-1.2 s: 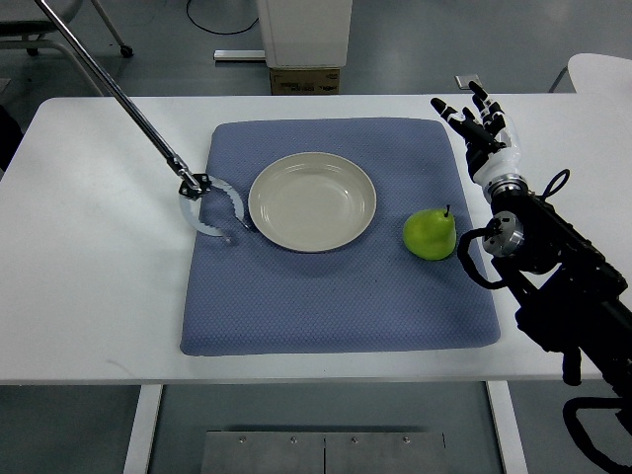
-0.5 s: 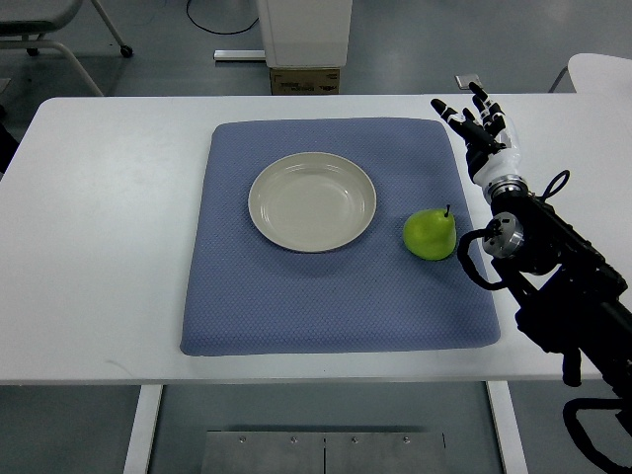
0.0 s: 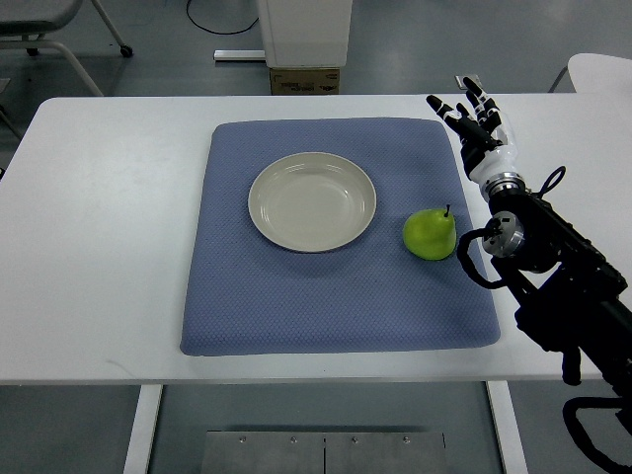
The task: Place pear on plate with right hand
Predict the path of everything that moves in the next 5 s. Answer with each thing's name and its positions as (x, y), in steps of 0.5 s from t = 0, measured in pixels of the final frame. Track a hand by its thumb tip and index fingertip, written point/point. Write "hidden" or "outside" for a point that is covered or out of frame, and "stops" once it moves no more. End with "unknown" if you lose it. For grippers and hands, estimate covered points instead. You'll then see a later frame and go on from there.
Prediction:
green pear: (430, 234) (430, 234) (430, 234) (430, 234) (430, 234) (430, 234) (430, 234) (430, 234) (430, 234) (432, 229) (438, 209)
right robot hand: (429, 97)/(465, 79) (426, 96)/(460, 76) (428, 90)/(463, 69) (463, 90)/(498, 65) (481, 127)/(510, 88) (475, 168)/(497, 115) (453, 199)/(466, 139) (425, 222)/(436, 156) (407, 244)/(420, 175) (415, 251)/(424, 190) (420, 227)/(429, 179)

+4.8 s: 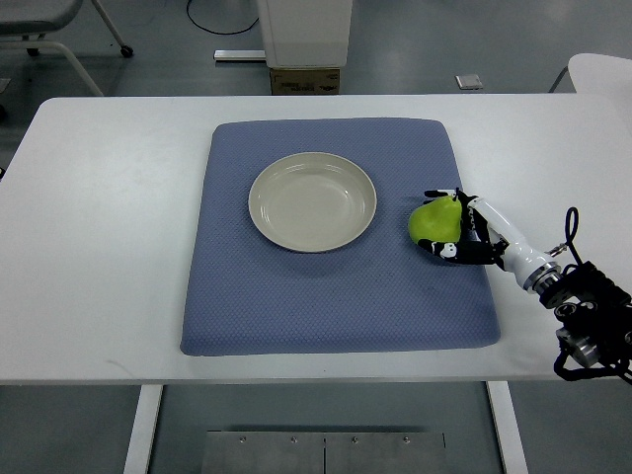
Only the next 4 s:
green pear: (436, 223) (441, 190) (378, 120) (292, 142) (310, 177) (320, 189) (316, 197) stops
right robot hand: (419, 242)/(426, 193) (423, 207)/(434, 160) (357, 142)/(370, 86) (275, 167)/(281, 106) (293, 200)/(297, 146) (304, 209)/(308, 158) (305, 223)/(322, 149) (340, 197)/(369, 122) (384, 160)/(424, 93)

